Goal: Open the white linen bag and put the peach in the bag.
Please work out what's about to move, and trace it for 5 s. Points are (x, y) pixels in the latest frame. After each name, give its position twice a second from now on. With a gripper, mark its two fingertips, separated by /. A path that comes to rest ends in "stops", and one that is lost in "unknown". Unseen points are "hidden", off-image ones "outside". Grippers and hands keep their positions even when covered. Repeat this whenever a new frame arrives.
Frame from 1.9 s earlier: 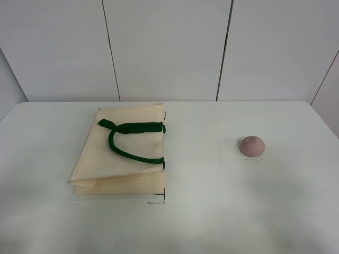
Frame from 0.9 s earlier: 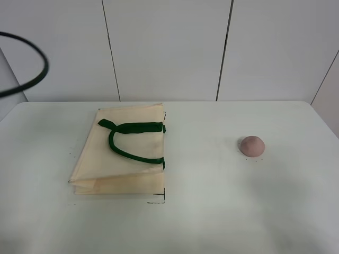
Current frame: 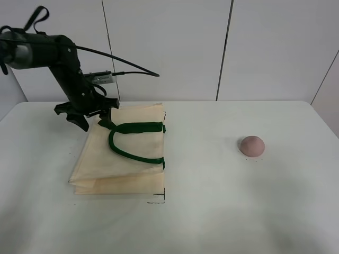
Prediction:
white linen bag with green handles: (122, 151) (122, 151) (122, 151) (122, 150) (123, 146) (126, 136) (128, 131) stops
pink peach: (252, 147) (252, 147) (252, 147) (252, 147) (252, 147) (252, 147) (252, 147) (252, 147) (239, 135) (210, 111) (182, 87)
left gripper: (86, 131)/(110, 126) (99, 138)/(122, 137) (103, 148)/(124, 147) (113, 138)/(117, 138) (107, 91)/(111, 92) (99, 51)/(104, 52) (95, 31)/(101, 31) stops
right gripper: outside outside outside outside outside outside (301, 159)/(317, 157) (249, 143)/(282, 142) (227, 136)/(254, 137) (199, 107)/(218, 113) (171, 79)/(182, 89)

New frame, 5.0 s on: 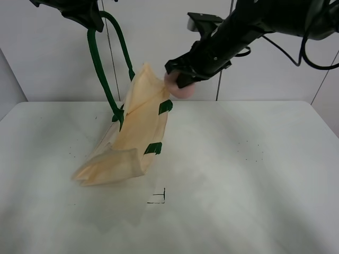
white linen bag with green handles: (128, 131) (128, 131) (128, 131) (130, 133) (131, 133) (131, 133) (131, 133) (131, 133) (131, 133) (132, 134) (133, 141)
pink peach: (180, 85) (162, 98) (145, 112) (134, 130) (131, 137) (131, 137) (131, 137) (131, 137) (131, 137) (132, 138) hidden
left gripper: (96, 31)/(101, 32) (96, 31)/(101, 32) (96, 31)/(101, 32) (96, 31)/(102, 32) (96, 31)/(102, 32) (97, 31)/(102, 32) (97, 32)/(102, 32) (97, 32)/(102, 32) (98, 33)/(103, 33) (98, 34)/(104, 34) (100, 63)/(113, 64)
right gripper: (168, 77)/(180, 87) (150, 94)/(161, 102) (131, 111)/(142, 118) (131, 128)/(156, 123) (172, 120)/(203, 113) (214, 128)/(247, 123) (253, 144)/(287, 141) (291, 160)/(328, 158) outside outside outside

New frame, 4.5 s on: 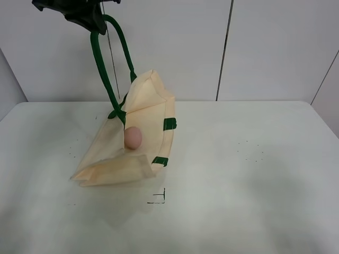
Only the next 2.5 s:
white linen bag with green handles: (132, 134) (133, 141) (134, 148) (134, 151) stops
left gripper: (99, 34)/(104, 34) (101, 64)/(113, 65) (102, 94)/(122, 97) (81, 112)/(103, 114) (40, 130)/(63, 131) (0, 148)/(25, 147)

